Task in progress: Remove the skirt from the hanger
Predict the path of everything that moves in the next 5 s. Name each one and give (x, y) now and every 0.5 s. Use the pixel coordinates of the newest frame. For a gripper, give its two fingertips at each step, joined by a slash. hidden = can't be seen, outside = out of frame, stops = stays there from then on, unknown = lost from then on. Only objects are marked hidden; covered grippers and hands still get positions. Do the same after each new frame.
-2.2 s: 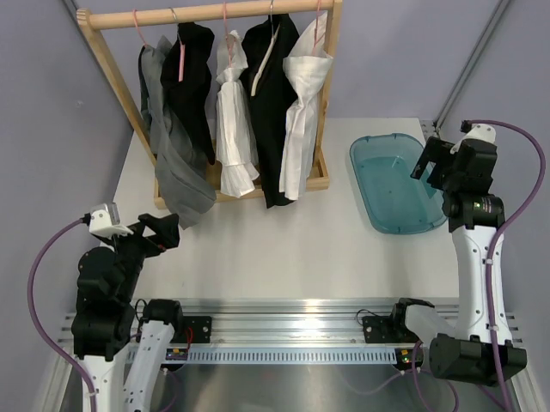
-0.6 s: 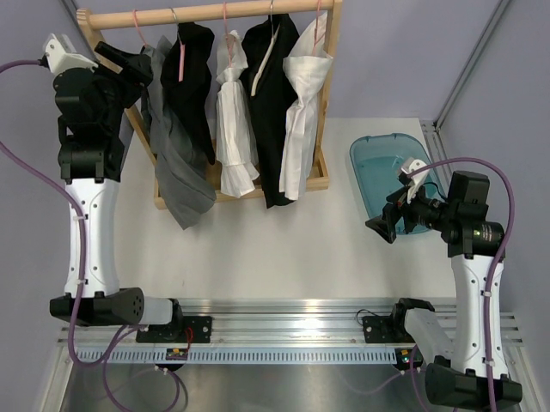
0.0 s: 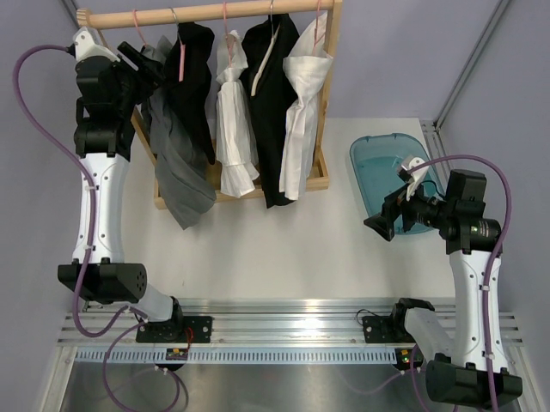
grey pleated skirt: (176, 142) (180, 138) (178, 133) (174, 132) (171, 147) (190, 203) (215, 241) (242, 255) (265, 261) (272, 263) (276, 264)
pink wire hanger: (150, 58) (150, 58) (145, 58) (138, 59) (132, 88) (159, 164) (205, 214) (256, 237) (293, 246) (298, 245) (300, 243)
robot's left gripper: (140, 79)/(158, 64) (157, 88)/(175, 77) (166, 94)/(171, 92) (166, 89)/(167, 88) (162, 120)/(163, 120) (187, 196)/(188, 196) (231, 242)/(231, 242) (268, 272)/(269, 272) (286, 289)/(287, 289) (292, 285)/(292, 285) (291, 284)/(291, 285)
robot's right gripper: (365, 220)/(384, 199) (365, 221)/(384, 200) (364, 222)/(383, 201) (364, 222)/(382, 201) (361, 229)/(376, 206) (348, 247)/(353, 221) (324, 253)/(323, 230) (326, 251)/(320, 220) (338, 258)/(329, 221) (332, 242)/(324, 212) (326, 229)/(322, 216)

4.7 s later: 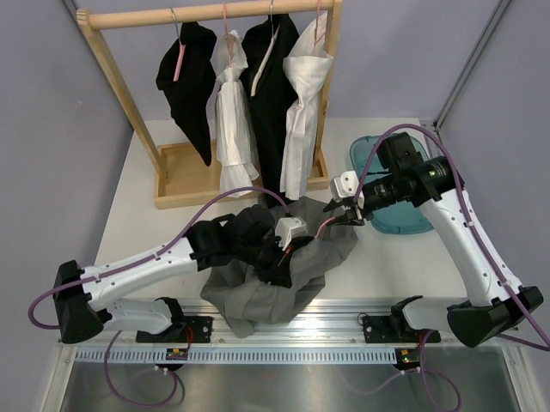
grey pleated skirt: (275, 264) (277, 264) (276, 264) (281, 260) (284, 252) (296, 245) (306, 241) (304, 240) (287, 231) (279, 234) (292, 239)
pink wire hanger: (299, 244) (301, 242) (301, 242) (302, 237) (305, 231) (312, 226) (318, 222) (318, 221) (313, 217) (310, 206) (313, 206)
robot's left gripper: (291, 284)/(291, 285) (292, 278)/(292, 278) (291, 276)/(292, 277) (292, 272)/(295, 276) (272, 243)/(286, 267) (227, 217)/(255, 238) (229, 242)/(255, 258) (238, 234)/(243, 236) (212, 218)/(212, 218) (183, 231)/(183, 231) (189, 243)/(190, 243)
robot's right gripper: (327, 225)/(323, 211) (323, 234)/(319, 225) (330, 237)/(327, 229) (328, 228)/(328, 228) (335, 220)/(335, 220) (343, 221)/(343, 221) (351, 211)/(351, 211) (349, 212)/(349, 212) (349, 211)/(349, 211) (356, 205)/(356, 205) (363, 208)/(363, 208)

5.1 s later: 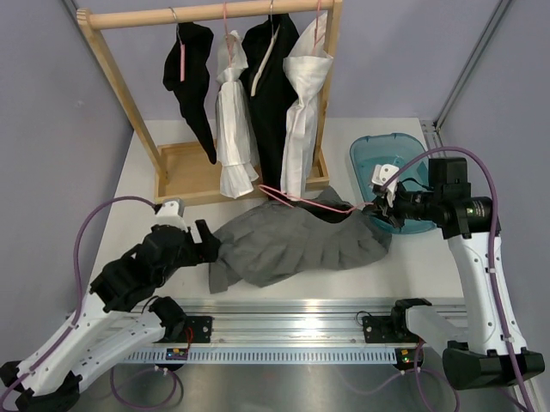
grey pleated skirt: (298, 240) (305, 253) stops
pink wire hanger: (315, 208) (308, 223) (294, 235) (296, 232) (296, 233) (296, 234) (296, 235) (295, 238) (290, 242) (271, 242) (221, 233)
robot's left gripper: (190, 244)/(218, 241) (233, 198)/(257, 222) (278, 215)/(288, 247) (260, 233)/(270, 265) (258, 240)/(262, 251) (256, 238)/(263, 256) (256, 244)/(259, 251) (258, 251)/(258, 252) (246, 263)/(246, 263) (230, 272)/(230, 272) (198, 273)/(198, 273)
robot's right gripper: (363, 210)/(363, 210) (355, 218)/(355, 218) (335, 222)/(335, 222) (336, 218)/(336, 218) (336, 219)/(336, 219) (335, 221)/(335, 221) (334, 221)/(334, 221) (334, 223)/(333, 221) (322, 214)/(324, 188) (334, 205)/(343, 187) (330, 219)/(341, 209)

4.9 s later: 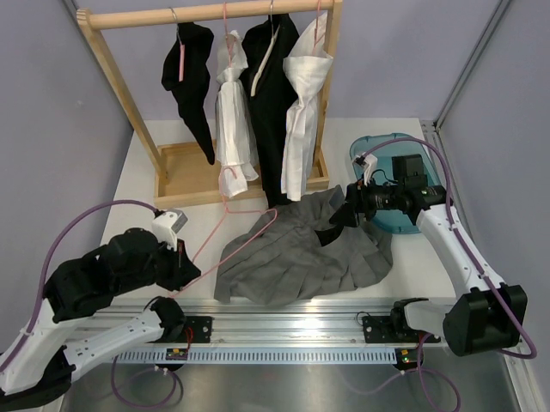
pink wire hanger: (228, 235) (171, 212) (189, 196) (191, 203) (188, 201) (166, 153) (151, 90) (128, 79) (123, 84) stops
robot's left gripper: (199, 272)/(200, 272) (161, 263)/(162, 263) (182, 236)/(182, 236) (184, 253)/(185, 253) (187, 238)/(187, 238) (170, 193)/(170, 193) (157, 138)/(158, 138) (141, 125)/(141, 125) (132, 138)/(155, 131) (112, 179)/(147, 165) (139, 231)/(169, 217)
robot's right gripper: (330, 220)/(341, 210) (329, 217)/(340, 206) (329, 219)/(339, 208) (329, 221)/(340, 210) (329, 219)/(339, 208) (329, 219)/(339, 207) (330, 222)/(340, 209) (331, 227)/(341, 212) (335, 245)/(338, 224) (316, 254)/(316, 226) (313, 261)/(319, 235)

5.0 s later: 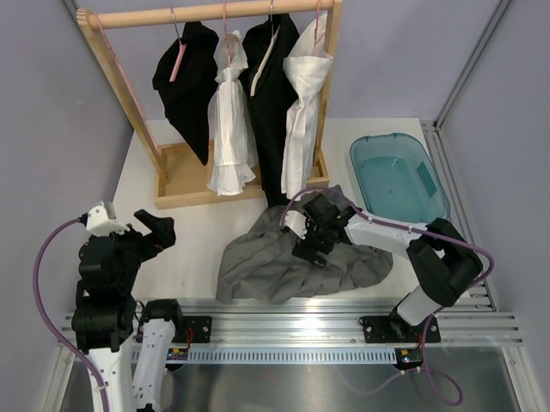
grey pleated skirt: (305, 253) (303, 251) (330, 238) (395, 168) (406, 143) (410, 180) (400, 190) (392, 194) stops
robot's left gripper: (142, 232)/(171, 218) (157, 235)/(184, 224) (163, 232)/(190, 225) (168, 228)/(195, 225) (168, 229)/(196, 228) (169, 231)/(197, 231) (168, 232)/(197, 231) (172, 228)/(200, 231) (173, 189)/(199, 194) (169, 119)/(193, 120) (180, 45)/(192, 41)
robot's right gripper: (313, 262)/(320, 236) (311, 254)/(311, 254) (341, 216)/(341, 216) (410, 109)/(410, 109) (430, 102)/(430, 102) (434, 159)/(434, 159) (389, 171)/(389, 171) (370, 193)/(373, 193) (375, 177)/(390, 171) (381, 162)/(402, 149) (375, 184)/(395, 171)

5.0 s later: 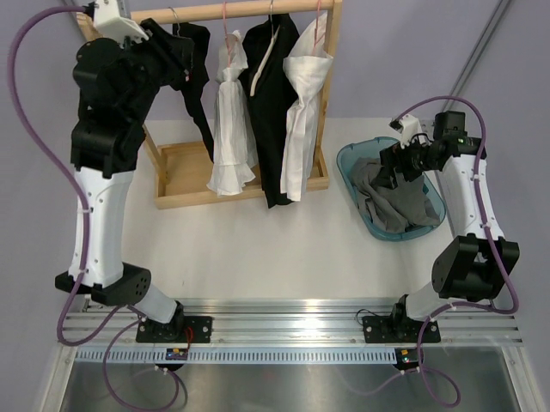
short black skirt: (190, 82) (190, 82) (190, 76) (189, 65) (192, 64) (195, 107) (203, 185) (214, 250) (228, 262) (239, 271) (245, 259)
pink hanger with metal hook: (183, 51) (183, 51) (182, 48) (181, 42) (177, 44) (180, 85) (194, 163) (214, 231) (232, 241) (249, 248) (254, 235)
robot's left gripper: (178, 44)/(190, 40) (179, 54)/(191, 50) (187, 66)/(197, 63) (187, 75)/(194, 73) (191, 72)/(192, 72) (181, 104)/(181, 104) (180, 176)/(181, 176) (211, 259)/(212, 259) (232, 276)/(232, 276) (236, 274)/(236, 274) (236, 268)/(237, 268)
robot's right gripper: (375, 183)/(395, 170) (372, 183)/(391, 171) (372, 185)/(391, 173) (371, 184)/(390, 172) (371, 186)/(390, 173) (367, 191)/(383, 175) (348, 233)/(348, 202) (297, 267)/(292, 235) (256, 253)/(263, 222) (268, 241)/(270, 233) (294, 209)/(294, 209)

